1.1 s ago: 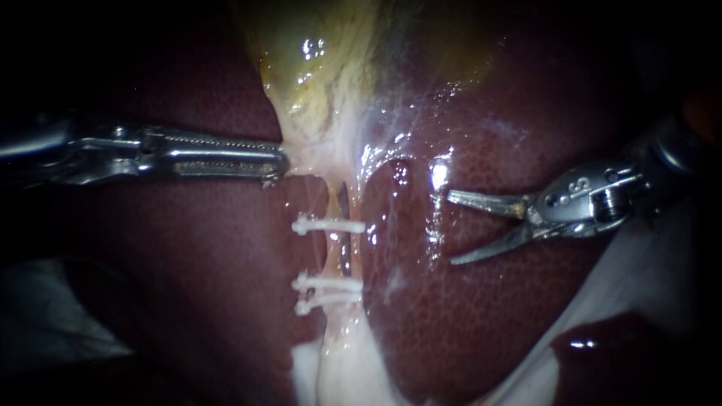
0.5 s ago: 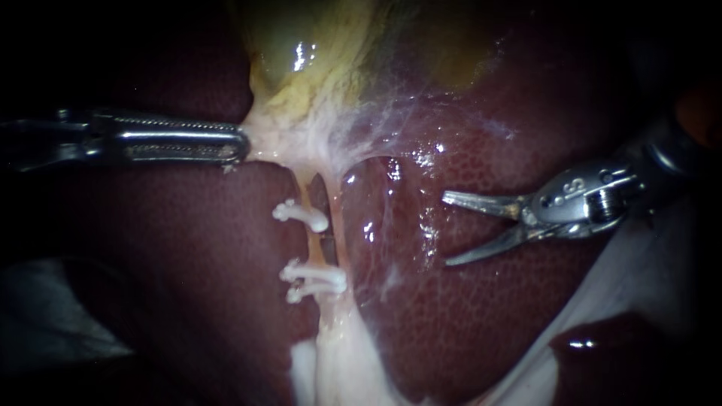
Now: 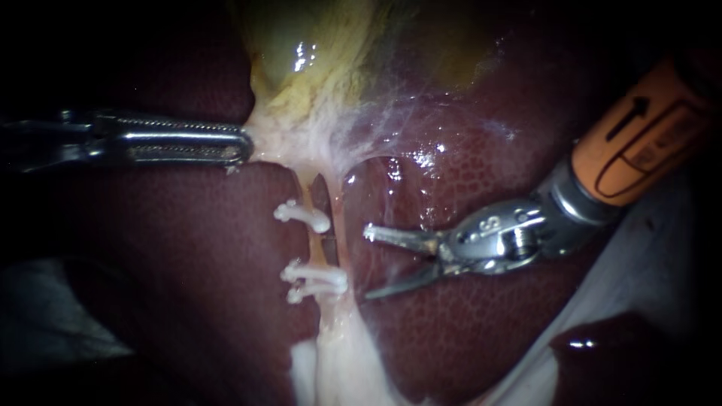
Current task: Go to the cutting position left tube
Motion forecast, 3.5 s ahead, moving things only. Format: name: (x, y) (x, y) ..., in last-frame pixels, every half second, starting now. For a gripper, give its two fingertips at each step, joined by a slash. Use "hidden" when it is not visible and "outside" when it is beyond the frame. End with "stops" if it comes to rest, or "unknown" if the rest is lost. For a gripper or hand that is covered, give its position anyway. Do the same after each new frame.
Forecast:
yellowish tube with white clips: (316, 242) (316, 242) (316, 242) (314, 242) (306, 245) (298, 248) (292, 251) (290, 253)
right gripper: (365, 231)/(364, 297) (324, 230)/(322, 293) (320, 233)/(317, 288) (299, 232)/(300, 287) (266, 235)/(273, 286) (240, 237)/(245, 286) (228, 239)/(229, 289) (222, 240)/(224, 291)

